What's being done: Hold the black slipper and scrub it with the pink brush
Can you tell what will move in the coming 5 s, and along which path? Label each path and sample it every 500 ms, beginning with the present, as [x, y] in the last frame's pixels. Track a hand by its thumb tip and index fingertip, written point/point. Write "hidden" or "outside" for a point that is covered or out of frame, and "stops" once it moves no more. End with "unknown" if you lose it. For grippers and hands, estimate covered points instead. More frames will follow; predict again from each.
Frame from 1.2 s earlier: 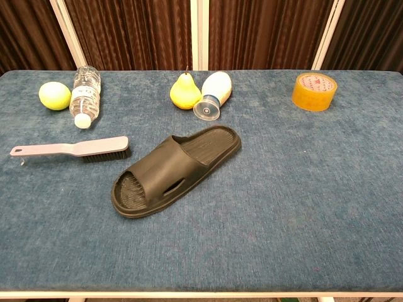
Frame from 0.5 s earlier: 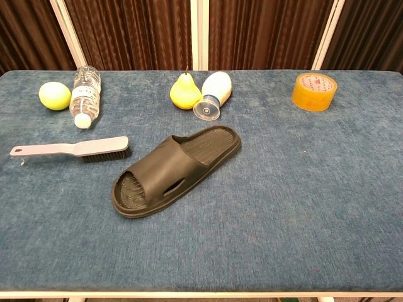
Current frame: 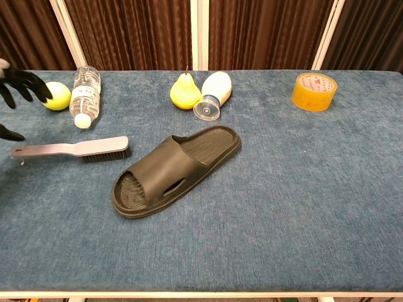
pink brush: [73, 149] [73, 149] [73, 150] [71, 152] [71, 148] [66, 92] [64, 107] [77, 125] [89, 131] [106, 135] [110, 159]
left robot hand: [24, 139]/[52, 98] [41, 168]/[62, 137] [53, 174]/[64, 150] [62, 174]/[66, 160] [67, 169]/[63, 155] [62, 117]/[66, 107] [51, 132]/[61, 125] [64, 148]/[72, 143] [80, 152]/[86, 147] [97, 153]/[102, 147] [105, 179]/[112, 172]
right robot hand: outside outside outside outside outside outside [305, 140]/[251, 86] [256, 153]/[201, 114] [232, 155]/[191, 131] [231, 153]/[192, 132] [233, 154]/[194, 133]

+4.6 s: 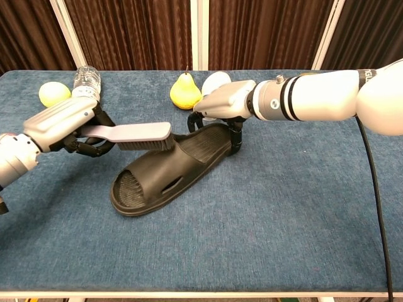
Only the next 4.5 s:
pink brush: [110, 135] [110, 165] [109, 154] [107, 151] [102, 165] [106, 149] [98, 158] [79, 146] [71, 143] [69, 150]
left robot hand: [101, 153]/[105, 147] [106, 185]/[113, 178] [106, 174]/[113, 168] [104, 171]/[110, 165] [94, 184]/[102, 178] [98, 161]/[104, 156] [88, 172]/[96, 166] [65, 160]/[74, 154] [54, 157]/[62, 150] [64, 162]/[82, 96]
right robot hand: [231, 153]/[192, 131] [234, 155]/[195, 133] [234, 153]/[195, 131] [234, 152]/[194, 130] [233, 154]/[193, 131] [234, 153]/[194, 130] [234, 152]/[194, 130] [242, 145]/[197, 113] [280, 109]/[230, 51] [390, 89]/[348, 9]

